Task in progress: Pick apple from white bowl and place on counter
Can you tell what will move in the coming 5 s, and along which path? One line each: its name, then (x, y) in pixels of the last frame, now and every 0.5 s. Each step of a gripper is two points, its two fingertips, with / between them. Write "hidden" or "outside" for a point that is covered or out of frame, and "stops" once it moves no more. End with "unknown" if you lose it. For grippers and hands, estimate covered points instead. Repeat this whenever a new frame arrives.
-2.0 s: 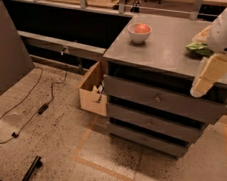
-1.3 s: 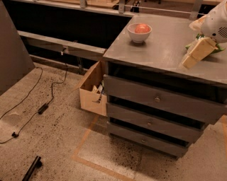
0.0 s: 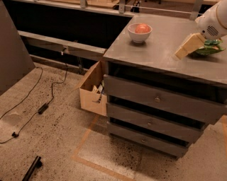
robot gripper: (175, 58)/(196, 21) (173, 55)/(195, 23) (165, 49)/(187, 23) (158, 44)/(178, 23) (152, 40)/(172, 23) (148, 37)/(167, 23) (144, 32)/(161, 21) (142, 27)/(156, 19) (141, 27)/(153, 19) (140, 26)/(150, 19) (138, 27)/(148, 20)

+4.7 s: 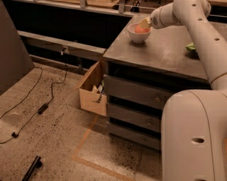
robot gripper: (139, 25)/(149, 19) (137, 27)/(148, 21) (134, 29)/(147, 22) (134, 30)/(147, 23) (134, 31)/(146, 24) (133, 31)/(145, 25) (133, 31)/(144, 25) (132, 31)/(143, 25) (131, 32)/(142, 26) stops

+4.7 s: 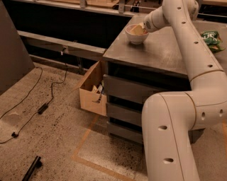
red apple: (140, 31) (139, 29) (141, 24) (148, 20) (163, 17) (171, 25) (172, 32) (170, 37) (169, 39) (168, 41) (168, 42)
robot gripper: (131, 32)/(141, 26) (130, 30)/(140, 24) (132, 24)/(142, 19) (139, 19)/(149, 14) (154, 16)/(164, 12) (163, 24)/(172, 19) (164, 31)/(173, 25) (162, 36)/(172, 30) (161, 38)/(171, 33) (160, 41)/(169, 35) (158, 45)/(172, 35)

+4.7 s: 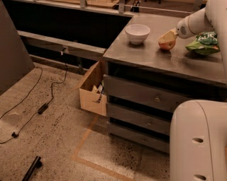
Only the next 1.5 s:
robot gripper: (159, 41)/(169, 35) (157, 46)/(174, 35) (156, 48)/(176, 34) (161, 44)/(182, 31)

